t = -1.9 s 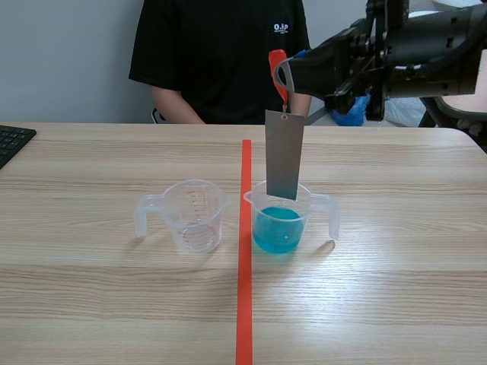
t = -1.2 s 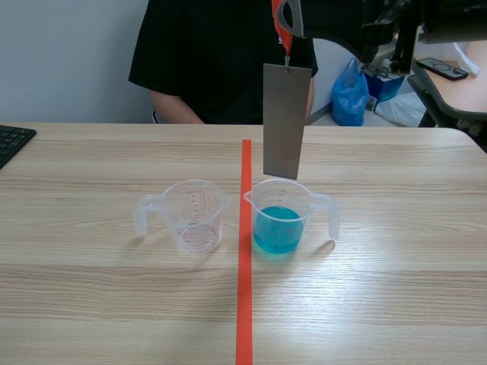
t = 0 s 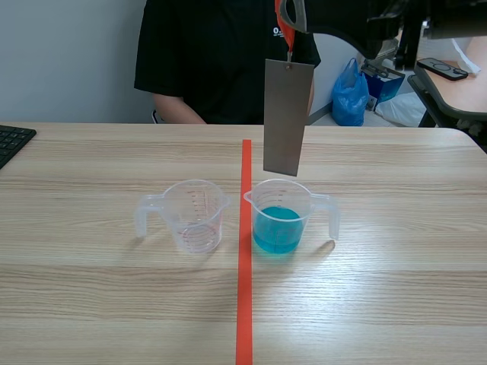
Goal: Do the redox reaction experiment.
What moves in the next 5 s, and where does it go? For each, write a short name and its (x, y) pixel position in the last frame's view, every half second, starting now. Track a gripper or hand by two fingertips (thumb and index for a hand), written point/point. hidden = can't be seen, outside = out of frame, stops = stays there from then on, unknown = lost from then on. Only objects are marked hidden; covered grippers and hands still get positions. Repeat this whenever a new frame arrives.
robot's left gripper: outside outside (91, 189)/(91, 189) (196, 173)/(196, 173) (225, 161)/(225, 161) (240, 164)/(240, 164) (244, 164)/(244, 164) stops

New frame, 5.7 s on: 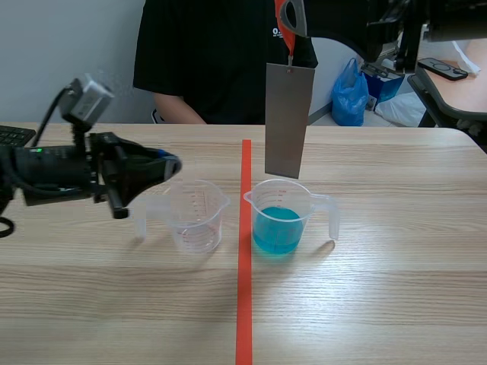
metal plate with red clip: (288, 100) (288, 100) (288, 100) (288, 99) (263, 94) (225, 93) (189, 98) (162, 106) (175, 129) (187, 151) (192, 174)
robot's left gripper: (184, 162)/(184, 162) outside outside outside outside outside outside outside stops
robot's right gripper: (289, 8)/(290, 8) (289, 8)/(290, 8) (289, 8)/(290, 8) (289, 8)/(290, 8) outside (193, 1)/(195, 0) outside (131, 16)/(133, 15) (152, 58)/(153, 57) (168, 97)/(170, 96) (174, 131)/(175, 130)

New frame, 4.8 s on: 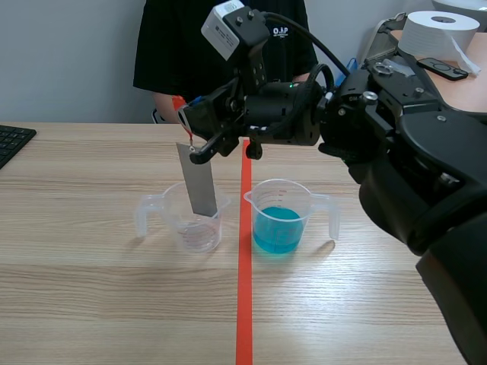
metal plate with red clip: (195, 165) (187, 188) (176, 208) (170, 216) stops
human hand: outside outside outside outside outside outside outside outside (122, 113)/(109, 120) (42, 149)/(11, 151) (41, 149)/(4, 149)
robot's right gripper: (180, 113)/(181, 112) (164, 145)/(180, 128) (111, 196)/(155, 143) (97, 190)/(156, 128) (256, 199)/(310, 141) (323, 261)/(383, 194) (329, 253)/(390, 187) (332, 261)/(392, 190) (333, 262)/(392, 191) (334, 265)/(393, 195) unknown

